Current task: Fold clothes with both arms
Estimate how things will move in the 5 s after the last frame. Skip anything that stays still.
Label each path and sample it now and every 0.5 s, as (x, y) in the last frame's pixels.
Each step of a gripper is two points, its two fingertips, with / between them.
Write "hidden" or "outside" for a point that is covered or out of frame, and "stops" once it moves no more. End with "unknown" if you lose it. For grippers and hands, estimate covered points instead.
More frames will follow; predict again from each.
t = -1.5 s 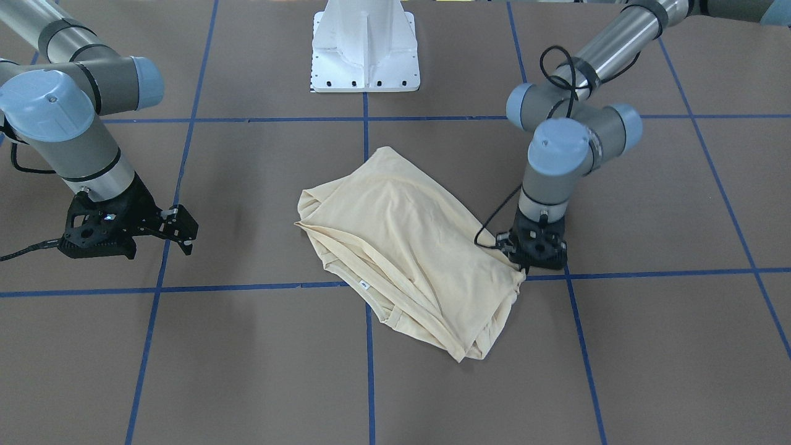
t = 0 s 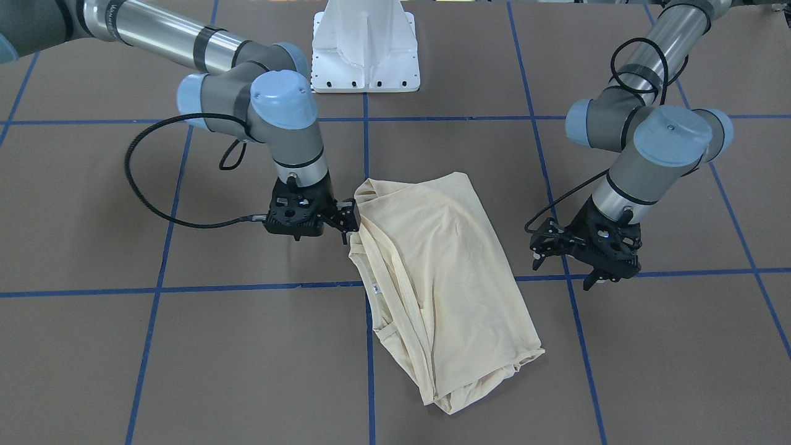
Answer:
cream shirt: (441, 288) (441, 288) (441, 288) (441, 288) (441, 288) (441, 288) (434, 283) (411, 270) (389, 256) (381, 251) (381, 251)
robot's right gripper: (343, 241)/(299, 238) (359, 243)/(329, 241) (363, 251)/(340, 249) (364, 249)/(347, 248) (360, 250)/(349, 248) (354, 249)/(353, 249) (334, 226)/(333, 226) (309, 182)/(308, 182) (322, 184)/(300, 183) (353, 197)/(318, 198) (342, 205)/(327, 206)

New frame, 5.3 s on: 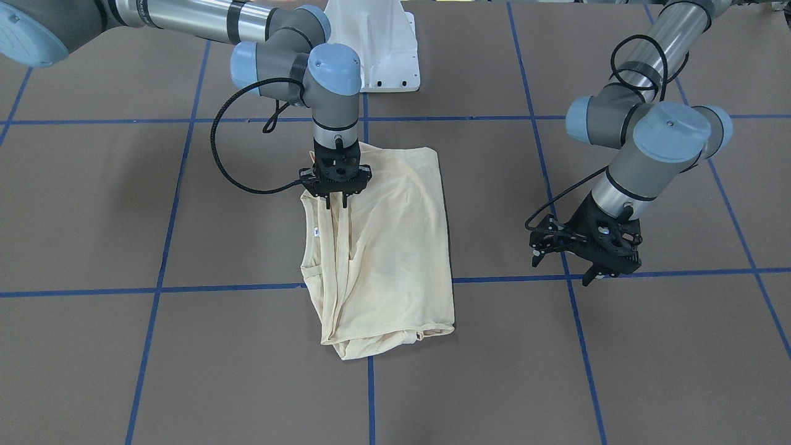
robot's left gripper: (582, 283)/(536, 265) (581, 282)/(535, 264) (580, 282)/(534, 264) (579, 282)/(533, 264) (577, 281)/(531, 264) (573, 279)/(528, 262) (529, 247)/(487, 232) (458, 179)/(420, 170) (447, 167)/(413, 161) (443, 167)/(415, 162) (440, 166)/(414, 162)
robot's right gripper: (343, 205)/(328, 207) (347, 207)/(333, 208) (350, 210)/(338, 210) (338, 206)/(338, 206) (308, 202)/(308, 202) (303, 205)/(284, 205) (313, 201)/(270, 204) (292, 180)/(248, 184) stops

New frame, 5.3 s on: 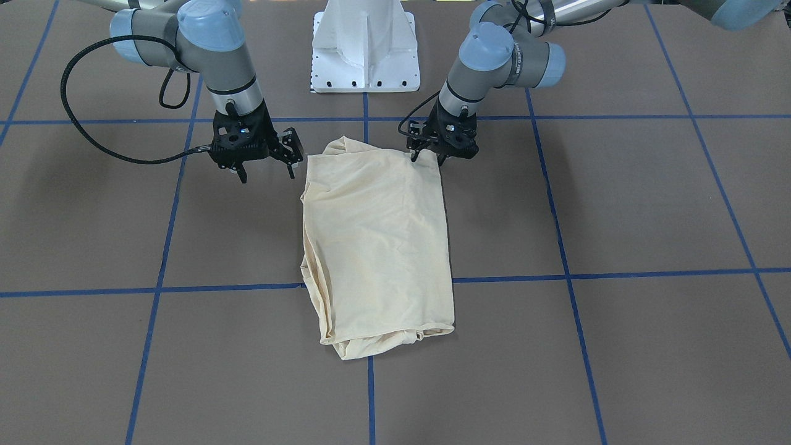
cream shirt: (378, 248) (378, 248) (378, 248) (378, 248) (378, 248) (378, 248) (378, 248) (378, 248) (377, 248) (377, 237) (376, 219)
robot's left gripper: (437, 165)/(413, 161) (423, 162)/(421, 162) (423, 161)/(422, 161) (424, 162)/(423, 161) (424, 162)/(423, 162) (424, 162)/(423, 162) (424, 162)/(423, 161) (423, 160)/(422, 160) (423, 160)/(422, 160) (422, 159)/(421, 159) (412, 131)/(411, 131)
robot's right gripper: (291, 177)/(247, 181) (291, 177)/(248, 181) (310, 167)/(269, 165) (337, 165)/(306, 154) (337, 168)/(312, 153) (337, 165)/(314, 150) (338, 163)/(318, 149) (343, 161)/(325, 149) (338, 157)/(333, 154) (337, 155)/(335, 155) (335, 137)/(334, 136)

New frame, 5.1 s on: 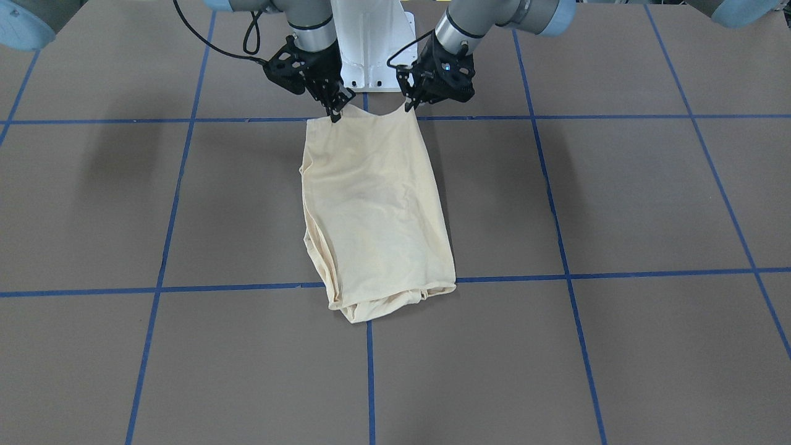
cream shirt: (376, 214) (379, 197) (383, 180) (386, 180) (389, 191) (392, 201) (395, 208) (397, 214) (400, 216) stops
robot's left gripper: (408, 110)/(407, 109) (405, 52)/(404, 51) (419, 93)/(418, 93) (432, 120)/(431, 119) (441, 155)/(439, 155) (451, 186)/(449, 185) (453, 206)/(452, 206) (456, 215)/(454, 215) (462, 232)/(459, 232) (490, 240)/(448, 234) (530, 218)/(484, 205)
robot's right gripper: (335, 119)/(334, 118) (327, 68)/(325, 68) (333, 115)/(331, 114) (348, 157)/(346, 156) (360, 183)/(358, 182) (362, 207)/(360, 207) (363, 210)/(362, 209) (362, 212)/(360, 211) (358, 220)/(348, 216) (354, 234)/(316, 218) (296, 237)/(251, 222)

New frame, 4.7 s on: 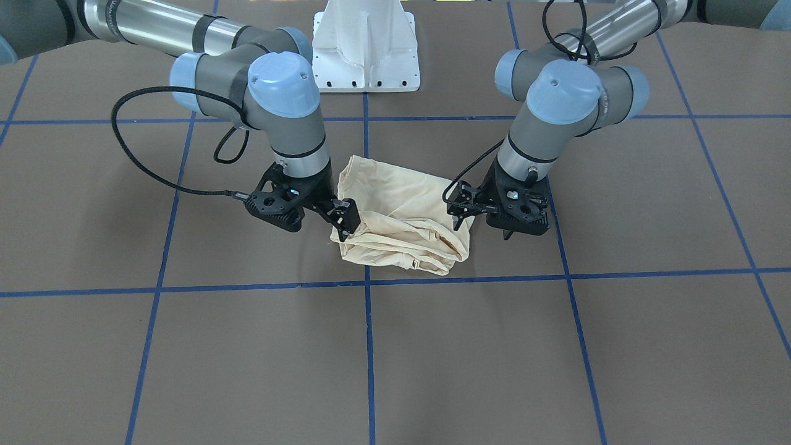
robot's left gripper: (504, 237)/(458, 228) (561, 197)/(513, 183) (689, 181)/(632, 166) outside/(765, 141) outside outside outside outside/(789, 115) stops
robot's right gripper: (342, 238)/(301, 221) (239, 233)/(187, 222) (89, 234)/(25, 231) outside outside outside outside outside outside outside outside

